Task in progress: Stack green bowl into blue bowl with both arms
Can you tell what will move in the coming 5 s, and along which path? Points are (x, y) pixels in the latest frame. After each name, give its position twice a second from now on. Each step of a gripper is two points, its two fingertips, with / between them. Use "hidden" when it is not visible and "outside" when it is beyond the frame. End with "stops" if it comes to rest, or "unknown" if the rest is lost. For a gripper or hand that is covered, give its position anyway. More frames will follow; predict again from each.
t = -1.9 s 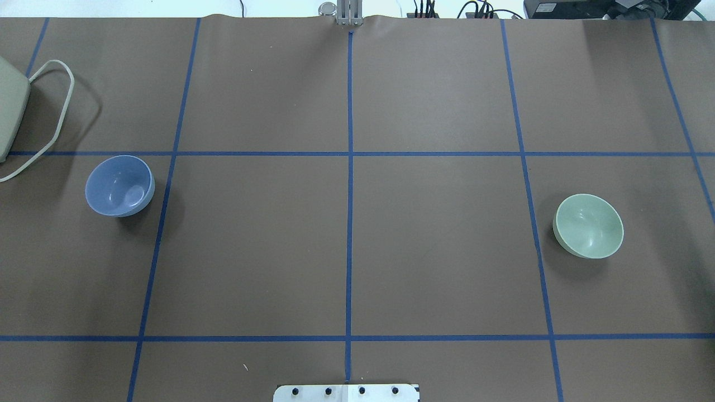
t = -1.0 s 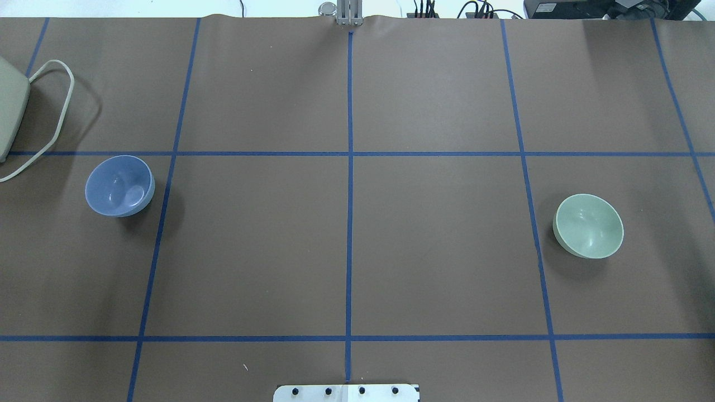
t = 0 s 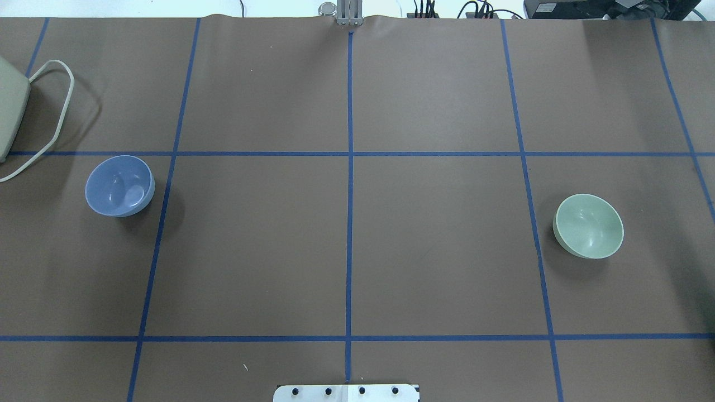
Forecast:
robot's left gripper: outside outside outside/(12, 164) outside/(25, 169) outside/(32, 171) (10, 182)/(52, 177) (53, 189)/(91, 182) (62, 189)/(100, 182) (66, 193)/(104, 187) (72, 195)/(105, 190) (87, 192)/(106, 188)
robot's right gripper: outside (692, 211)/outside (644, 222)/(680, 217) (610, 220)/(644, 213) (587, 202)/(621, 196) (588, 197)/(622, 191) (595, 192)/(629, 184) (595, 193)/(630, 185) (589, 200)/(623, 190) stops

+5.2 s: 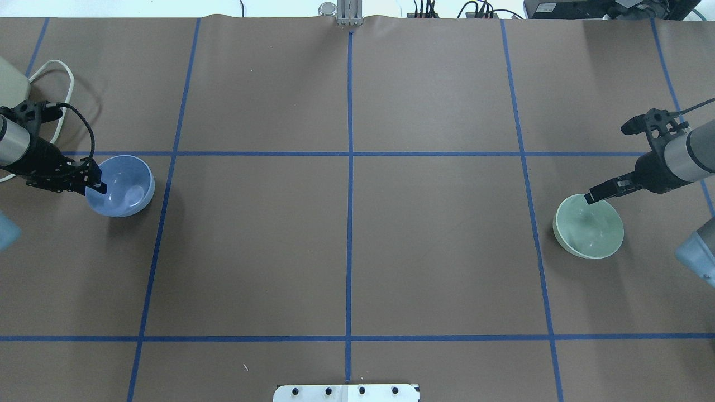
blue bowl: (120, 185) (123, 184) (129, 180) (154, 166) (205, 152) (267, 173) (307, 204) (329, 228) (337, 237) (345, 245) (353, 252)
robot's left gripper: (90, 192)/(105, 189) (94, 193)/(105, 190) (101, 191)/(102, 190) (120, 182)/(122, 181) (183, 167)/(185, 166) (236, 182)/(238, 182) (282, 218)/(283, 218) (297, 240)/(299, 239) (307, 251)/(308, 250) (313, 261)/(315, 260) (320, 262)/(322, 261)
robot's right gripper: (587, 200)/(621, 191) (587, 199)/(620, 190) (586, 199)/(619, 190) (586, 199)/(619, 190) (586, 199)/(619, 190) (585, 200)/(618, 190) (585, 200)/(618, 191) (590, 208)/(619, 198) (594, 216)/(619, 207) stops

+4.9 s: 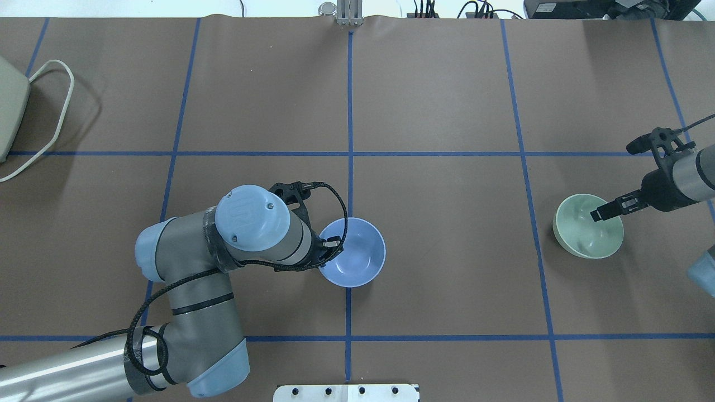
green bowl: (588, 227) (588, 227) (588, 227) (588, 227) (586, 227) (581, 225) (569, 216) (545, 201) (520, 186) (486, 179) (449, 178)
robot's left gripper: (319, 262)/(320, 261) (324, 260)/(325, 260) (319, 259)/(331, 255) (308, 253)/(347, 244) (300, 234)/(340, 223) (291, 227)/(331, 217) (270, 219)/(309, 210) (230, 215)/(269, 210) (210, 213)/(248, 210) (203, 211)/(242, 208) (185, 207)/(224, 205)
robot's right gripper: (593, 217)/(618, 208) (593, 217)/(618, 208) (593, 217)/(618, 208) (594, 217)/(615, 209) (596, 216)/(610, 211) (600, 214)/(604, 212) (595, 210)/(596, 209) (573, 200)/(574, 199) (543, 181)/(544, 181) (511, 173)/(513, 173) (475, 172)/(476, 172)

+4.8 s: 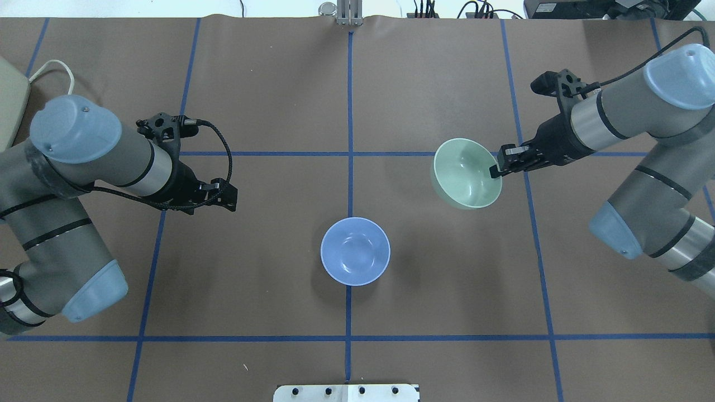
green bowl: (466, 174) (425, 183) (388, 197) (365, 217) (360, 227) (355, 236) (351, 244) stops
robot's left gripper: (195, 209)/(233, 206) (167, 204)/(205, 203) (132, 198)/(170, 200) (113, 197)/(151, 200) stops
robot's right gripper: (492, 174)/(493, 174) (450, 175)/(452, 175) (418, 193)/(420, 192) (393, 217)/(395, 217) (384, 233)/(386, 232) (382, 235)/(384, 235) (382, 237)/(384, 237) (383, 240)/(385, 240) (383, 239)/(385, 238) (382, 237)/(384, 237) (373, 238)/(395, 233)

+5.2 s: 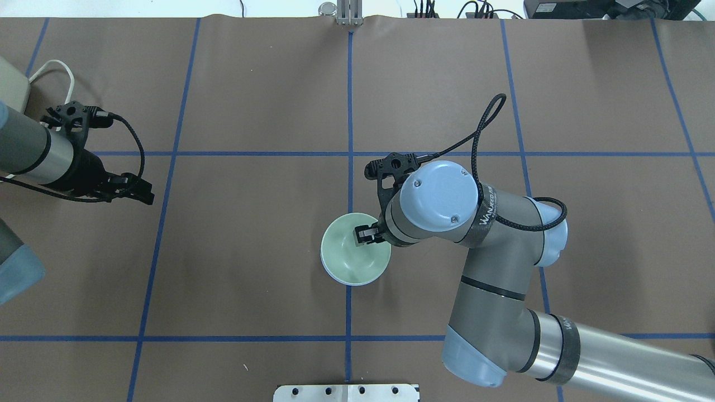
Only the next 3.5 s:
robot's left gripper: (112, 197)/(150, 200) (113, 197)/(151, 200) (110, 195)/(148, 198) (104, 190)/(142, 193) (51, 171)/(87, 177) outside outside outside
robot's right gripper: (369, 239)/(401, 232) (365, 240)/(408, 230) (373, 220)/(417, 211) (404, 183)/(450, 179) (444, 152)/(489, 153) (537, 128)/(583, 131) (638, 139)/(689, 141) outside

